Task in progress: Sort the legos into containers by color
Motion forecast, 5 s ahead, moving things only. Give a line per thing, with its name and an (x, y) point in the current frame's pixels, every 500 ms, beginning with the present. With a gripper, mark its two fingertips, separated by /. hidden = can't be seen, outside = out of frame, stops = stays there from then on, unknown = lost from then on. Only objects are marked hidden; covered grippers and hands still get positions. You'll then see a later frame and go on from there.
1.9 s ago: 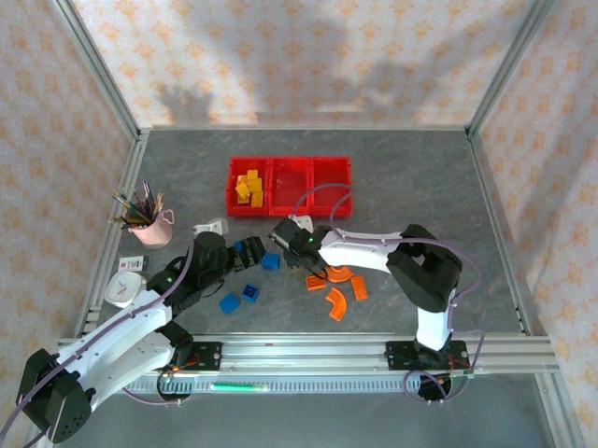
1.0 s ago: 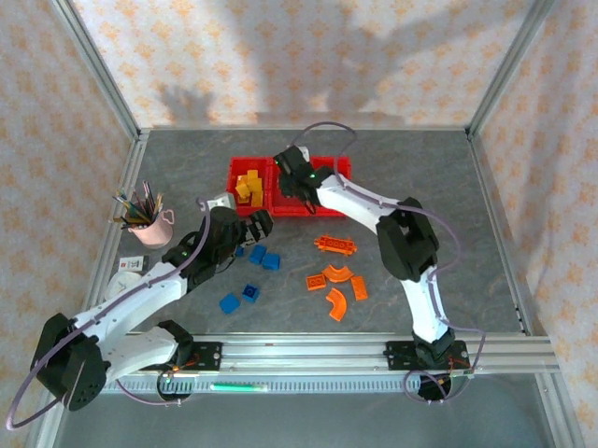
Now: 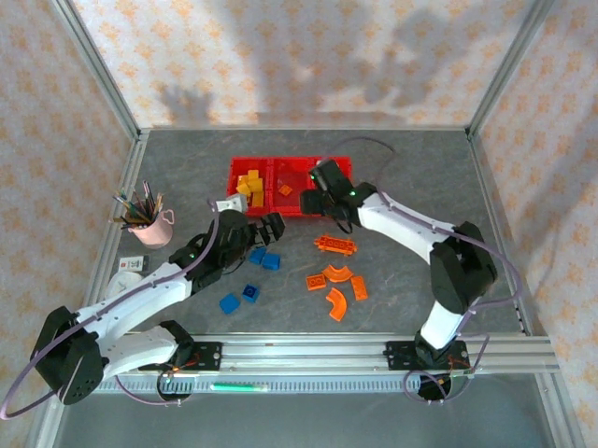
long orange chassis brick: (335, 245) (335, 245) (334, 247) (330, 255) (327, 258) (327, 258) (320, 244) (307, 218) (293, 192) stops
left gripper: (278, 214)/(284, 229) (295, 232)/(300, 247) (304, 244)/(309, 259) (294, 242)/(301, 256) (288, 243)/(295, 257) (285, 245)/(291, 259) (279, 239)/(286, 253) (270, 227)/(277, 240) (262, 214)/(269, 227) (263, 214)/(270, 227) (273, 221)/(278, 236)
right gripper: (302, 212)/(320, 214) (312, 231)/(331, 232) (317, 246)/(338, 245) (310, 258)/(331, 255) (305, 266)/(327, 259) (308, 268)/(327, 260) (303, 253)/(322, 247) (292, 224)/(310, 221) (281, 195)/(299, 195) (277, 184)/(298, 185) (300, 203)/(321, 205)

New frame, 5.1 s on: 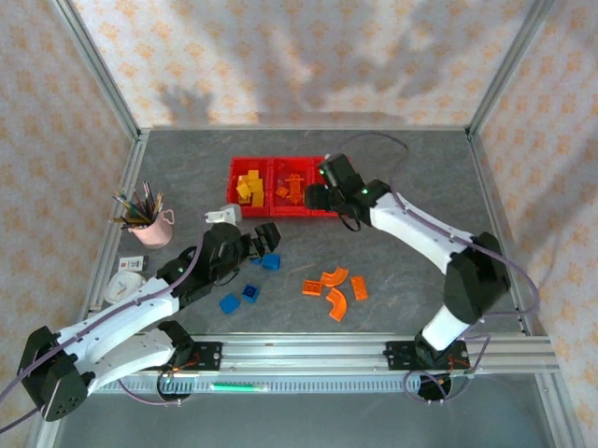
curved orange brick: (335, 276) (335, 276) (334, 278) (329, 276) (327, 275) (327, 275) (315, 247) (299, 209) (290, 186) stops
left gripper: (275, 223)/(280, 238) (294, 248)/(298, 262) (295, 252)/(300, 267) (289, 250)/(294, 263) (286, 249)/(292, 263) (286, 249)/(292, 263) (281, 239)/(286, 253) (273, 226)/(279, 239) (275, 223)/(280, 237) (290, 237)/(294, 251) (304, 251)/(308, 265)
right gripper: (306, 207)/(326, 209) (322, 259)/(343, 261) (318, 274)/(337, 280) (312, 271)/(331, 279) (313, 272)/(328, 278) (315, 273)/(328, 276) (304, 244)/(318, 247) (290, 205)/(304, 208) (291, 193)/(307, 196) (316, 223)/(334, 226) (336, 259)/(356, 262)

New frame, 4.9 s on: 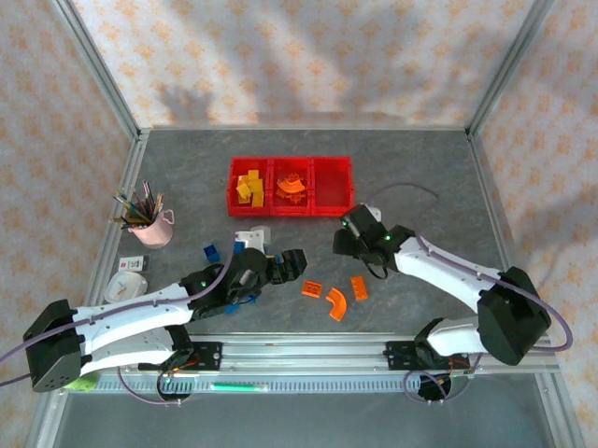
flat orange rectangular brick: (359, 287) (359, 287) (359, 287) (356, 284) hidden hidden (282, 195) stops
left gripper: (303, 250)/(306, 264) (310, 255)/(316, 269) (311, 257)/(317, 271) (309, 254)/(314, 268) (290, 233)/(296, 246) (278, 221)/(285, 234) (267, 211)/(274, 224) (274, 220)/(279, 234) (292, 251)/(296, 265) (299, 266)/(303, 280) (297, 265)/(301, 279)
right gripper: (335, 252)/(354, 256) (343, 286)/(364, 288) (345, 293)/(365, 297) (346, 289)/(362, 291) (323, 242)/(337, 244) (300, 212)/(316, 215) (278, 185)/(295, 188) (301, 212)/(321, 214) (321, 264)/(341, 265) (324, 299)/(344, 300) (324, 302)/(341, 303)

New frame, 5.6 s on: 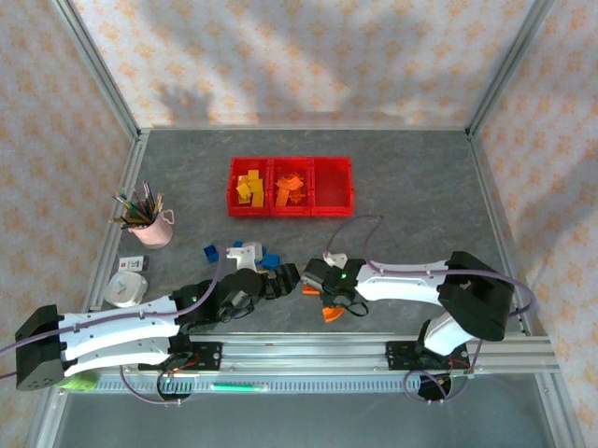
curved orange brick: (335, 307) (331, 276) (310, 208) (293, 180) (290, 187) (287, 192) stops
left gripper: (294, 264)/(300, 278) (294, 257)/(299, 271) (279, 224)/(285, 238) (271, 216)/(278, 229) (276, 221)/(282, 234) (281, 231)/(287, 245) (285, 252)/(291, 266) (279, 254)/(286, 267) (274, 252)/(282, 265) (274, 252)/(281, 265) (265, 232)/(273, 245)
right gripper: (324, 305)/(338, 306) (325, 274)/(338, 275) (304, 209)/(317, 210) (286, 180)/(300, 181) (293, 199)/(310, 201) (300, 231)/(320, 232) (307, 287)/(326, 285) (307, 308)/(326, 302) (307, 296)/(322, 292) (307, 284)/(320, 282) (292, 226)/(305, 226)

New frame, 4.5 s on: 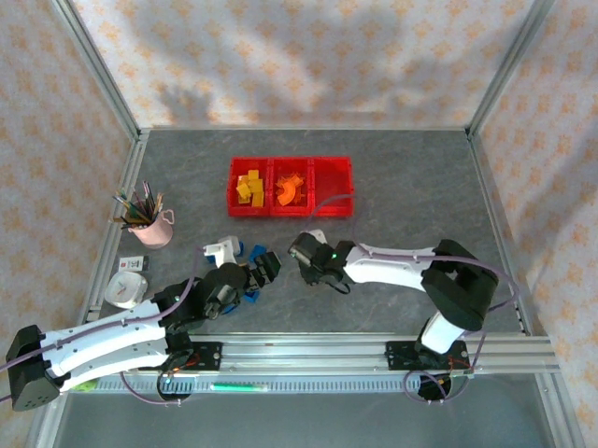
left gripper: (274, 252)/(281, 265) (265, 230)/(272, 244) (258, 221)/(266, 235) (255, 222)/(262, 235) (249, 227)/(256, 240) (242, 236)/(249, 249) (239, 238)/(246, 251) (242, 237)/(249, 250) (247, 234)/(255, 247) (253, 232)/(260, 245) (258, 224)/(265, 237)
right gripper: (306, 284)/(320, 282) (291, 222)/(304, 222) (281, 207)/(296, 208) (275, 223)/(293, 223) (267, 252)/(287, 250) (259, 273)/(280, 270) (255, 271)/(275, 269) (266, 258)/(285, 257) (287, 239)/(303, 240) (308, 221)/(321, 222) (307, 211)/(322, 213)

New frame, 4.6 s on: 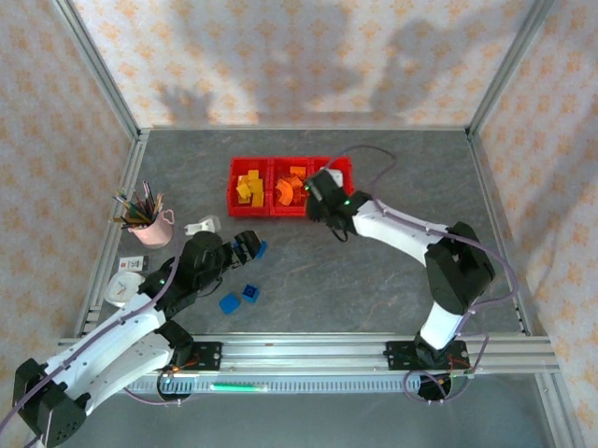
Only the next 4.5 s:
left gripper: (253, 231)/(261, 245) (259, 222)/(266, 235) (265, 212)/(272, 225) (250, 222)/(258, 235) (241, 229)/(249, 242) (235, 234)/(243, 248) (235, 235)/(243, 248) (234, 236)/(242, 249) (234, 236)/(242, 249) (248, 231)/(256, 244)
right gripper: (309, 219)/(322, 221) (306, 208)/(322, 211) (303, 198)/(322, 200) (271, 236)/(291, 237) (256, 247)/(276, 248) (248, 254)/(267, 256) (255, 259)/(270, 261) (255, 262)/(271, 263) (261, 265)/(274, 267) (295, 227)/(308, 229)

